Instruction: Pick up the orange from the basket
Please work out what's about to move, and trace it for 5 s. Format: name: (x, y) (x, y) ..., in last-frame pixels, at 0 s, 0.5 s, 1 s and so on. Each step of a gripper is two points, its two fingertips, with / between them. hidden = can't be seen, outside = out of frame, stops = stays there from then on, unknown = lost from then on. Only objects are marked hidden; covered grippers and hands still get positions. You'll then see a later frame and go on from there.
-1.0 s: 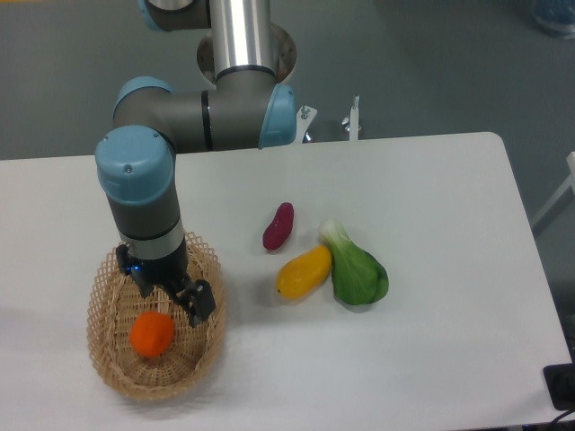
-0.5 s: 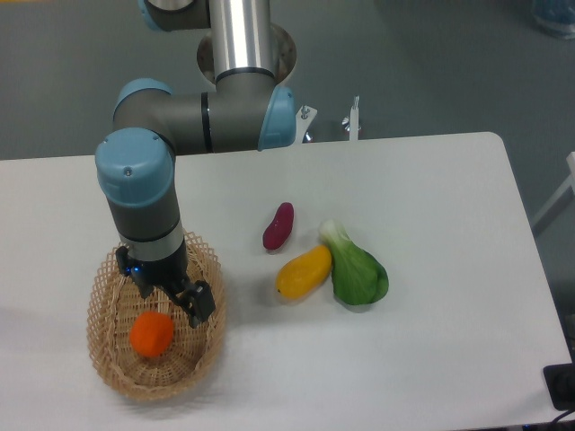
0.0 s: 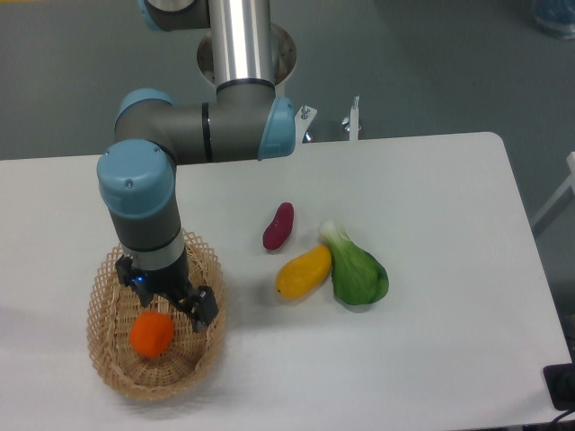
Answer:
orange: (152, 334) (152, 334) (152, 334) (151, 335) (151, 335) (150, 336) (149, 336) (150, 336) (156, 333) (199, 320) (280, 300)
gripper: (197, 325)/(149, 301) (192, 332)/(140, 319) (175, 337)/(127, 321) (172, 342)/(125, 327) (169, 341)/(124, 325) (165, 340)/(125, 325) (163, 340)/(128, 327) (159, 339)/(131, 329) (159, 338)/(132, 326) (204, 322)/(175, 309) (295, 301)/(264, 286)

